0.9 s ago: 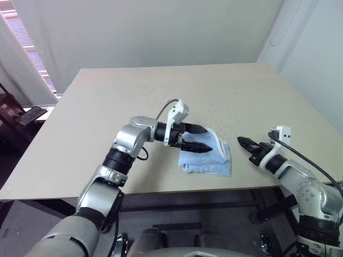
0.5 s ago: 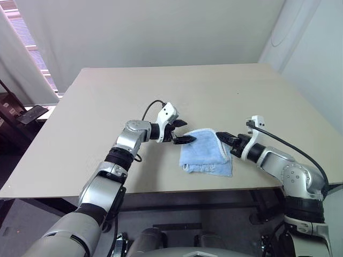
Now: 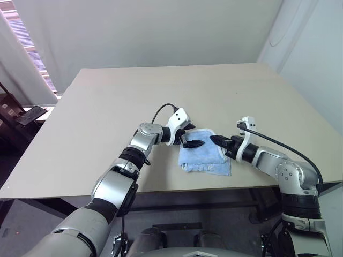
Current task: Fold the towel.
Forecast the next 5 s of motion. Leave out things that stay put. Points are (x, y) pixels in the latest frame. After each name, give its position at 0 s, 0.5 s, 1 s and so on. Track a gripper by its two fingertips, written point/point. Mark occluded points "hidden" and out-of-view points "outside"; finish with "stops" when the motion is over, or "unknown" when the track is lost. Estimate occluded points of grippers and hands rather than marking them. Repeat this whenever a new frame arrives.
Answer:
left gripper: (196, 127)/(205, 143) (197, 126)/(205, 142) (195, 124)/(204, 140) (193, 123)/(202, 139) (194, 124)/(202, 140) (195, 127)/(203, 144) (190, 120)/(198, 133) (197, 132)/(197, 134) (198, 153)/(199, 155) (191, 143)/(192, 145) (180, 148)/(181, 149)
right gripper: (210, 136)/(210, 138) (215, 137)/(214, 138) (206, 136)/(206, 138) (211, 135)/(211, 137) (219, 139)/(219, 140) (225, 141)/(225, 143) (224, 134)/(224, 136) (215, 130)/(215, 131) (207, 149)/(206, 150) (225, 133)/(226, 135) (231, 147)/(236, 158)

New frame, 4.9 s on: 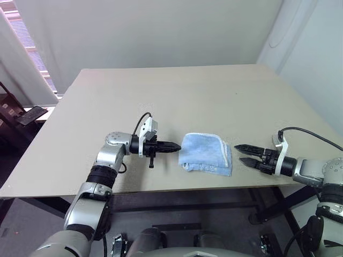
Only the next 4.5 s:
light blue towel: (205, 154) (198, 153) (193, 152) (192, 148) (231, 120) (269, 120) (273, 127) (273, 127) (275, 128) (282, 131)
left gripper: (181, 147)/(181, 148) (179, 152)/(180, 153) (179, 154)/(179, 155) (179, 152)/(179, 154) (180, 150)/(181, 151) (182, 150)/(182, 152) (181, 150)/(181, 151) (175, 143)/(175, 145) (169, 141)/(169, 143) (145, 141)/(147, 148)
right gripper: (234, 147)/(239, 158) (219, 146)/(224, 158) (205, 148)/(209, 155) (200, 147)/(203, 150) (237, 120)/(240, 123) (271, 121)/(274, 123) (275, 123)/(277, 126) (277, 128)/(277, 131) (259, 121)/(242, 132) (223, 139)/(215, 157)

